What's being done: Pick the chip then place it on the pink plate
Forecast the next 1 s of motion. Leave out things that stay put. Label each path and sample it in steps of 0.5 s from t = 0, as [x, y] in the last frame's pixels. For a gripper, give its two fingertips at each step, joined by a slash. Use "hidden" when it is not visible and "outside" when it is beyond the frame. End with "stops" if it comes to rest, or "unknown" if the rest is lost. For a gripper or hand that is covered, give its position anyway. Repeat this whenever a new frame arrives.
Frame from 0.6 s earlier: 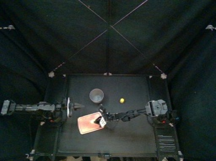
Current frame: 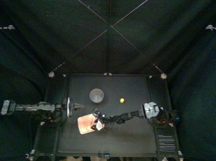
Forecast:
right gripper: [91, 127]/[94, 122] [96, 125]/[98, 118] [107, 120]/[108, 113]

